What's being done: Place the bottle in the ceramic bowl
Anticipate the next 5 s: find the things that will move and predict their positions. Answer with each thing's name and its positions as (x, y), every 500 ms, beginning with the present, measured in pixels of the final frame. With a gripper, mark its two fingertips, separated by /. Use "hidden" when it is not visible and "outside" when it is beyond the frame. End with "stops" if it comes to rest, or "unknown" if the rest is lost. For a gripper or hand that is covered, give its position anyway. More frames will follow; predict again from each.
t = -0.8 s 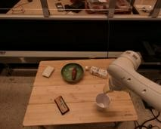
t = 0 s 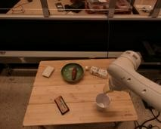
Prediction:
robot's right gripper: (126, 91)/(105, 92) (126, 91)/(105, 92) (126, 91)/(105, 92) (126, 86)/(106, 89) (111, 66)/(96, 72) (108, 62)/(93, 69) (109, 60)/(96, 68) (108, 61)/(96, 68) (105, 60)/(93, 69) (104, 60)/(94, 69) (105, 59)/(96, 68)

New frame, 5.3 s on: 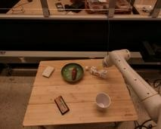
small white labeled bottle: (97, 72) (97, 72) (97, 72) (96, 71) (96, 71) (93, 64) (85, 61) (77, 63) (74, 68) (72, 70) (72, 72)
robot's right gripper: (106, 61)/(97, 70) (105, 64)/(97, 73) (104, 67)/(97, 77) (104, 68)/(97, 78) (100, 70)/(98, 73) (98, 67)/(98, 68) (88, 63)/(87, 63) (82, 67)/(81, 67) (79, 68)/(76, 73) (79, 66)/(74, 78) (79, 65)/(73, 77)

